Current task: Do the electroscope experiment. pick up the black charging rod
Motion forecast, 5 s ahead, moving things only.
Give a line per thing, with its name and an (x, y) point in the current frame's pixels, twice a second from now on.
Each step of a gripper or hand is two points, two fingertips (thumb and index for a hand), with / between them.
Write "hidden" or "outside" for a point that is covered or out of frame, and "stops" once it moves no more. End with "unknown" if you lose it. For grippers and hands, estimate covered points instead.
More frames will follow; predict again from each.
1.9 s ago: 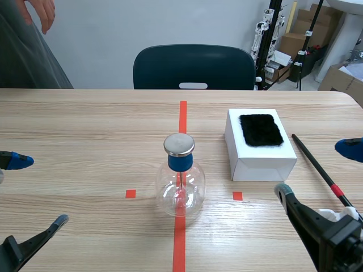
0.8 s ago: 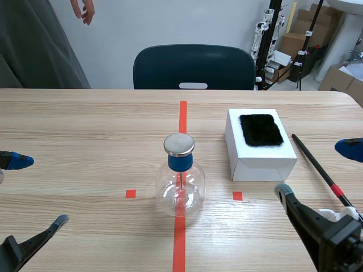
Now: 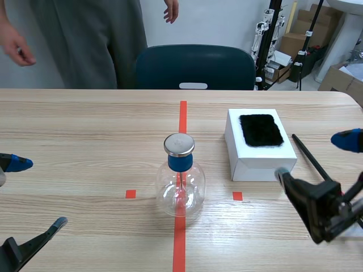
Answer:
hand on the left: (35, 61)/(28, 65) (115, 39)/(110, 48) outside outside outside outside outside (137, 15)/(131, 23) outside outside outside
hand on the right: (168, 19)/(172, 23) (177, 16)/(175, 26) outside outside outside outside outside (249, 29)/(254, 41) outside outside (145, 9)/(152, 19)
robot's left gripper: (33, 170)/(65, 219) (32, 172)/(64, 220) (32, 172)/(64, 220) (54, 185)/(75, 243) (20, 211)/outside (29, 202)/(38, 267) (49, 222)/outside (36, 209)/(46, 269) (37, 204)/(51, 261) (54, 218)/outside (50, 216)/outside
robot's right gripper: (282, 177)/(332, 146) (315, 179)/outside (333, 201)/outside (327, 184)/outside (312, 192)/(358, 187) (308, 194)/(353, 190) (303, 195)/(347, 193) (312, 197)/(341, 196) (315, 193)/(334, 192) (320, 193)/(329, 193) (326, 193)/(331, 193)

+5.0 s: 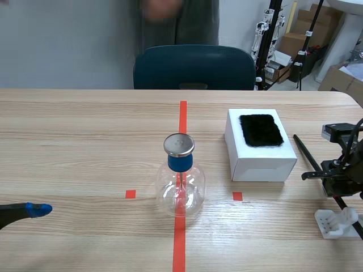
black charging rod with red band: (330, 186) (331, 185) (338, 151) (320, 144) (302, 137) (280, 132) (248, 138) (221, 135) (212, 132) (215, 131) (218, 131)
hand on the left: outside outside outside outside outside (167, 26)/(154, 35) (104, 33)/(101, 40) (52, 50)/(54, 56) outside outside outside
hand on the right: (145, 9)/(152, 19) outside outside outside outside (287, 36)/(294, 50) outside (92, 16)/(103, 19) (95, 34)/(102, 40) (79, 50)/(83, 57) (79, 56)/(83, 63)
robot's left gripper: (50, 216)/outside (36, 200)/(55, 252) (37, 200)/(56, 253) (37, 201)/(56, 254) (38, 202)/(57, 254) (40, 202)/(60, 253) (40, 207)/(60, 258) stops
robot's right gripper: (326, 193)/(331, 193) (329, 193)/(335, 193) (344, 166)/(350, 165) outside outside (348, 173)/(357, 164) (320, 170)/(327, 160) (305, 139)/(313, 128) (301, 133)/(310, 122) (302, 133)/(311, 122) (306, 135)/(314, 125)

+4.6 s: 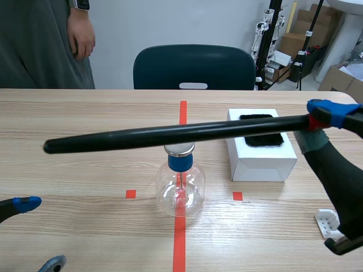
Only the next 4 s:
black charging rod with red band: (216, 130) (219, 131) (222, 132) (226, 133) (226, 133) (228, 131) stops
hand on the right: (74, 53)/(78, 60) (81, 57)/(84, 64) (87, 61)/(91, 68) (94, 66)/(98, 73) (26, 16)/(33, 23) outside outside outside (55, 33)/(66, 41)

